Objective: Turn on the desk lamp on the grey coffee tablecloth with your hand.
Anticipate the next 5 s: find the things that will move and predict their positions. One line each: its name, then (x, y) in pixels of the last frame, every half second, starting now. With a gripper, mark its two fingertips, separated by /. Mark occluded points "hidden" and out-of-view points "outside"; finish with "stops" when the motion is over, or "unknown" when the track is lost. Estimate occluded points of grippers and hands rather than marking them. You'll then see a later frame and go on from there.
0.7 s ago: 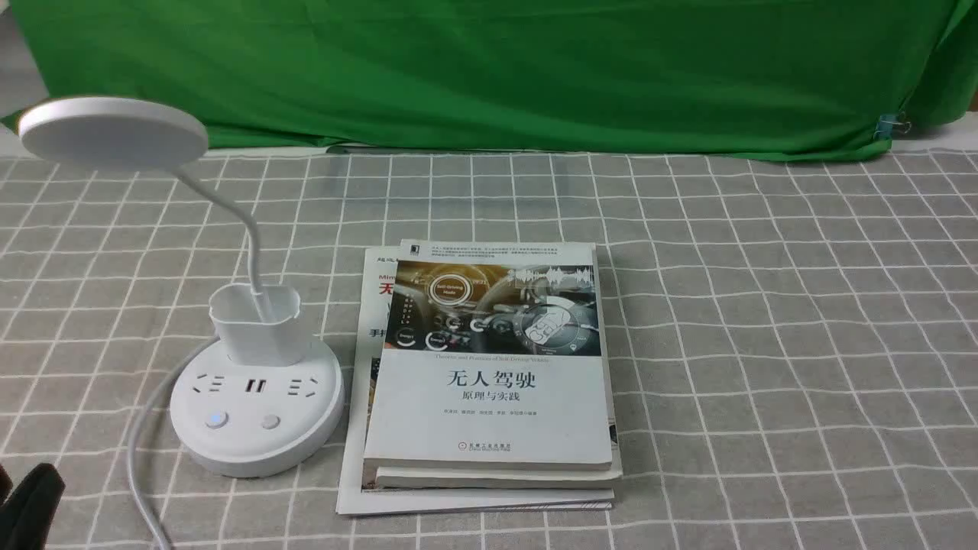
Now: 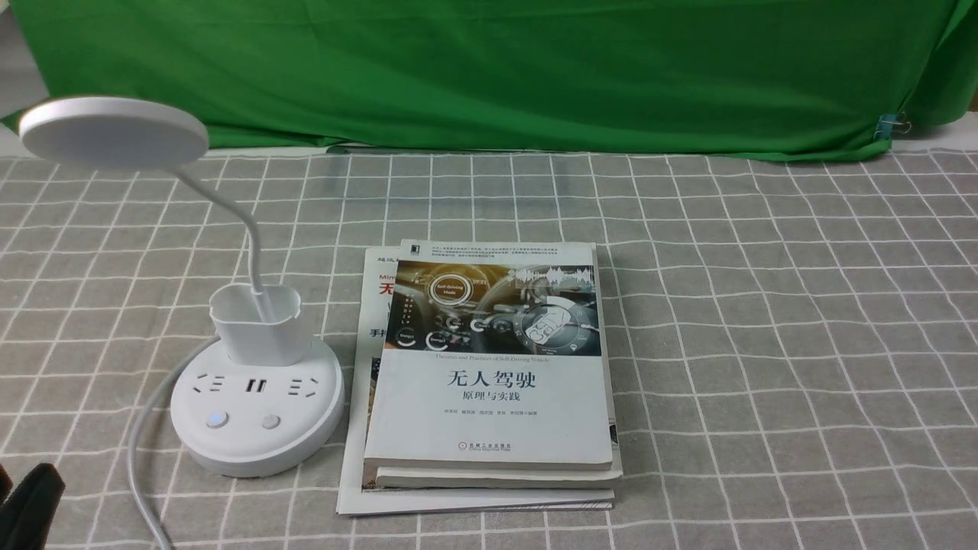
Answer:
robot's left gripper: outside/(43, 482) outside/(11, 438) outside outside (53, 442)/(94, 439) (178, 421)/(180, 421) (255, 390)/(256, 390) (270, 402)/(271, 402) (272, 409)/(272, 409) (278, 408)/(278, 408) (278, 391)/(278, 391)

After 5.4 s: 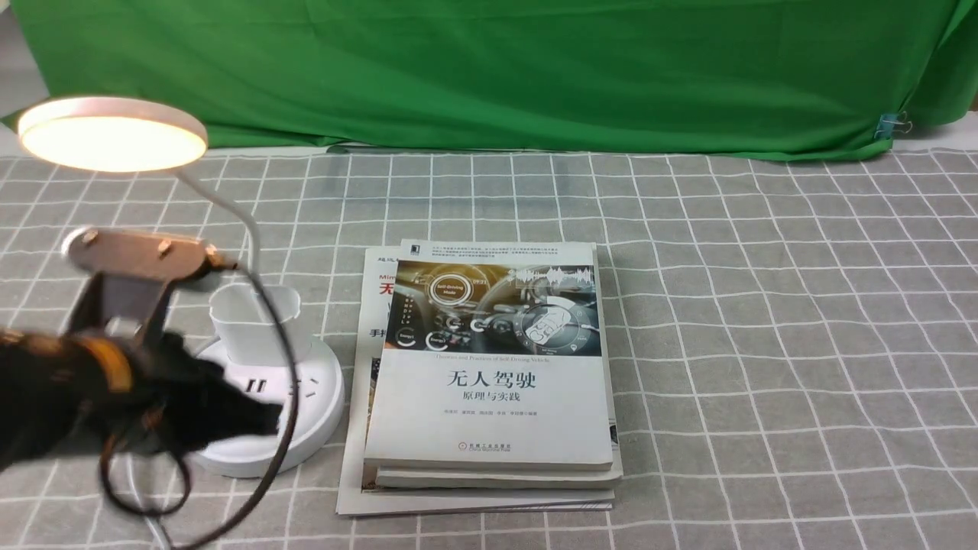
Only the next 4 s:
robot's left gripper: (236, 396)/(237, 397) (76, 419)/(77, 419) outside outside (24, 494)/(25, 494) stops

